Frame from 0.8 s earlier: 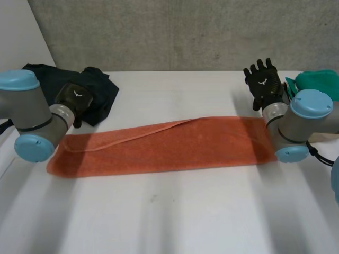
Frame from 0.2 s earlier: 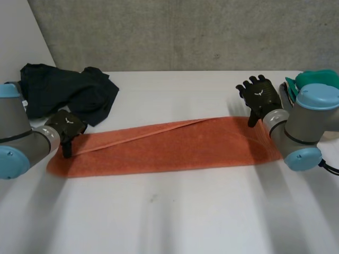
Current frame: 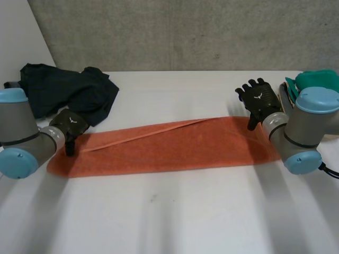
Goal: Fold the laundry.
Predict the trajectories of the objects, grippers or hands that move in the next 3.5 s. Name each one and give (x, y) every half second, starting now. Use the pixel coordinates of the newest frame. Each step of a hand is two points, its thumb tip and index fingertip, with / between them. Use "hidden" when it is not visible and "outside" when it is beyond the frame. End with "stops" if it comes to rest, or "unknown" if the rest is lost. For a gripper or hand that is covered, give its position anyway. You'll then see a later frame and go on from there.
orange towel: (171, 147) (158, 139) (154, 106) (160, 49) (170, 81) (175, 119) (177, 132) (181, 142)
left robot hand: (70, 154)/(80, 136) (68, 105)/(77, 91) (58, 39)/(57, 19) (43, 26)/(40, 10) (54, 69)/(54, 57) (60, 121)/(64, 110) (55, 144)/(63, 131) (64, 133)/(71, 120)
right robot hand: (250, 129)/(237, 90) (257, 116)/(244, 75) (227, 137)/(209, 102) outside outside (276, 147)/(272, 134) (290, 149)/(278, 135) (279, 122)/(262, 101)

